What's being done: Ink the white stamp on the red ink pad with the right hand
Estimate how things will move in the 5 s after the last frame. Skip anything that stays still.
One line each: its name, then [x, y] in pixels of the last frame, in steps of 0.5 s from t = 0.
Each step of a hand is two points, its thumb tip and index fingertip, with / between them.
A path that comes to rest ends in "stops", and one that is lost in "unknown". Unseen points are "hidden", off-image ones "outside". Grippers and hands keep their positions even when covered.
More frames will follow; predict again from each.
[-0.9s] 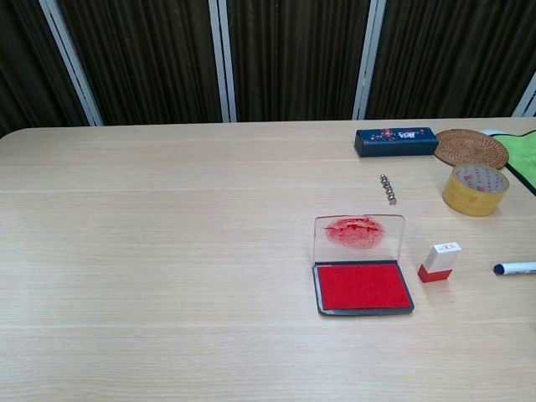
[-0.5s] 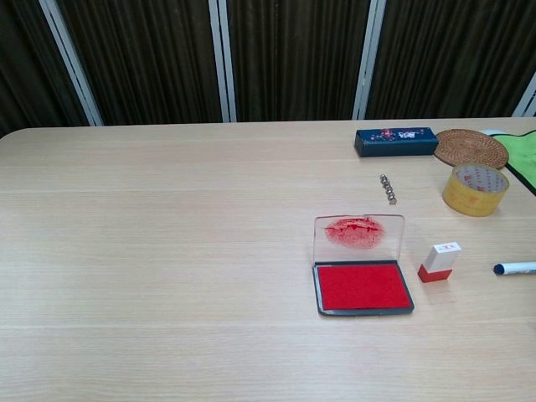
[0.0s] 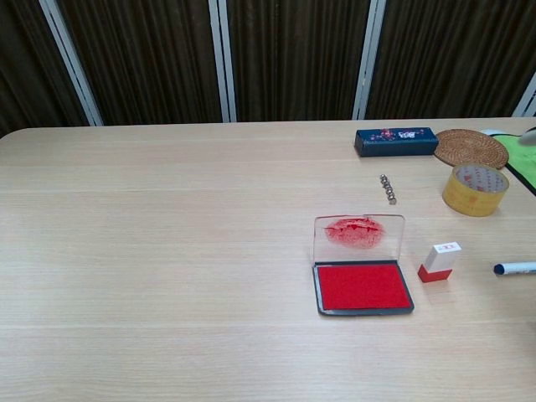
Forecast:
white stamp with red base: [439, 262] [439, 262] [439, 262] [439, 262] [441, 260] [425, 244] [386, 247] [360, 262] [367, 270] [370, 273] [371, 265]
silver and black robot hand: [534, 209]/[520, 142] [492, 258]/[455, 207] [458, 269]/[429, 235] [446, 266]/[426, 243] [443, 259]/[432, 244] [427, 242]/[419, 229] [388, 245]/[378, 232] [359, 261]/[350, 249] [366, 269]/[358, 256] [368, 273]/[360, 260] [370, 265]/[362, 251]

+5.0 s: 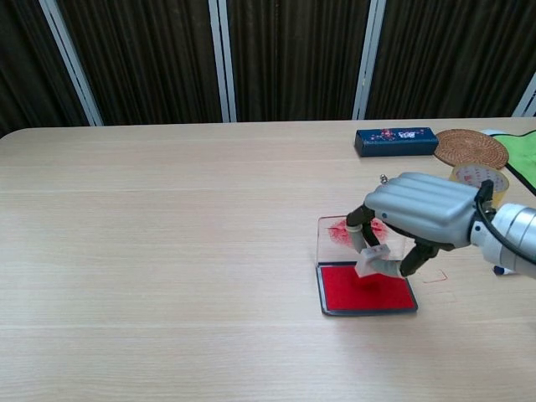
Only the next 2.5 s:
white stamp with red base: [371, 265] [430, 236] [448, 258] [457, 271] stops
silver and black robot hand: [370, 265]/[362, 251] [433, 233]/[424, 220] [450, 255]/[441, 242] [461, 272]/[448, 256] [477, 280]/[446, 241] [497, 243]/[463, 189]

